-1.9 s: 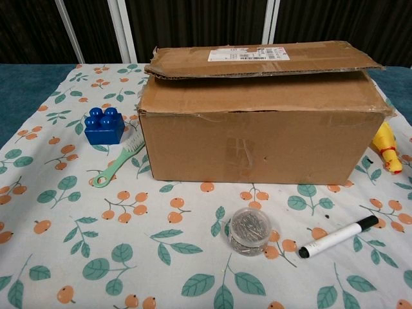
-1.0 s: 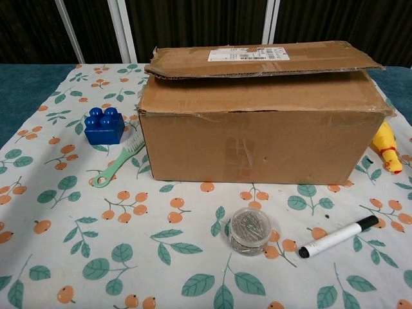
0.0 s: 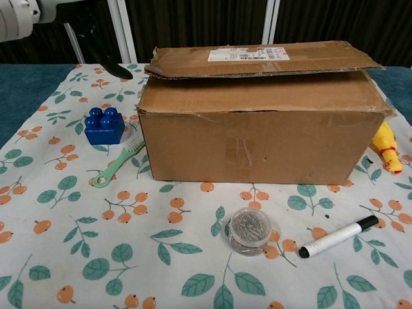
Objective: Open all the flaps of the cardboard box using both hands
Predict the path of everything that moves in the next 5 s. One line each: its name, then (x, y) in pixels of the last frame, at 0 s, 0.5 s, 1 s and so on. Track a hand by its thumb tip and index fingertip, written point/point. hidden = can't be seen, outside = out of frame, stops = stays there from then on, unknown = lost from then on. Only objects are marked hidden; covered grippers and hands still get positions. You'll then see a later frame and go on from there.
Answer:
brown cardboard box: (259, 113) (259, 113) (259, 111) (259, 100) (259, 100) (259, 113) stops
left robot hand: (131, 77)/(158, 0) (157, 88)/(192, 8) (174, 61)/(203, 0) outside outside outside (31, 24)/(58, 0) outside outside outside outside

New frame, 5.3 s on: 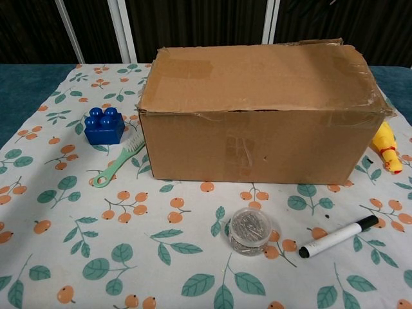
brown cardboard box: (259, 113) (259, 113) (259, 112) (260, 107) (261, 97) (262, 93) (262, 93) (261, 93) (259, 93) (257, 98) (258, 128)
right robot hand: (351, 2)/(315, 23) (338, 23)/(306, 42) (333, 28)/(302, 47) (329, 19)/(297, 37) (325, 5)/(294, 21) outside outside outside outside outside (323, 20)/(290, 44)

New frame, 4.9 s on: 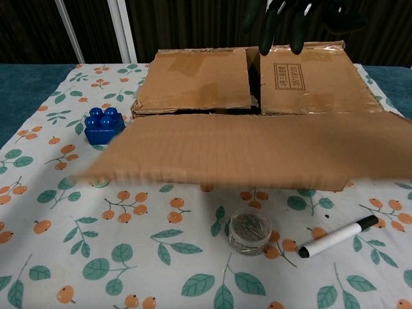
brown cardboard box: (257, 124) (262, 144) (262, 144) (262, 144) (262, 144) (262, 144) (262, 144) (262, 144) (261, 144) (252, 144) (246, 142)
left robot hand: outside outside outside outside outside (136, 14)/(183, 3) (218, 31)/(270, 37) (243, 57)/(288, 70) (244, 68)/(274, 89) (240, 49)/(262, 76) (222, 11)/(241, 38)
right robot hand: (328, 24)/(296, 53) (299, 0)/(268, 8) outside outside outside outside outside outside outside outside outside

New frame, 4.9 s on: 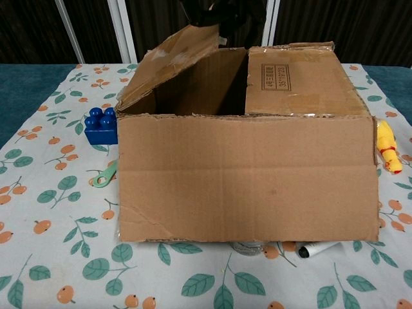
brown cardboard box: (247, 142) (246, 142) (238, 138) (238, 143) (242, 144) stops
left robot hand: (230, 14)/(248, 46) (190, 0)/(213, 4) outside outside outside outside outside outside outside outside outside
right robot hand: outside outside outside outside outside outside outside outside (243, 57)/(222, 59) (251, 78)/(237, 81) (271, 69)/(259, 74)

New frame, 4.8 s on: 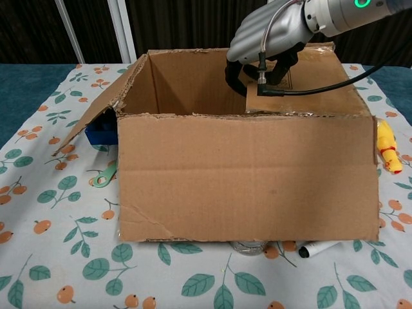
brown cardboard box: (243, 144) (248, 140) (252, 138) (257, 134) (271, 129) (280, 127) (283, 126) (285, 124) (283, 127) (282, 130) (282, 131)
right robot hand: (262, 79)/(252, 83) (284, 54)/(270, 61) (305, 31)/(288, 42) (325, 15)/(310, 29) (357, 6)/(343, 19) (380, 2)/(364, 11) outside outside outside outside outside

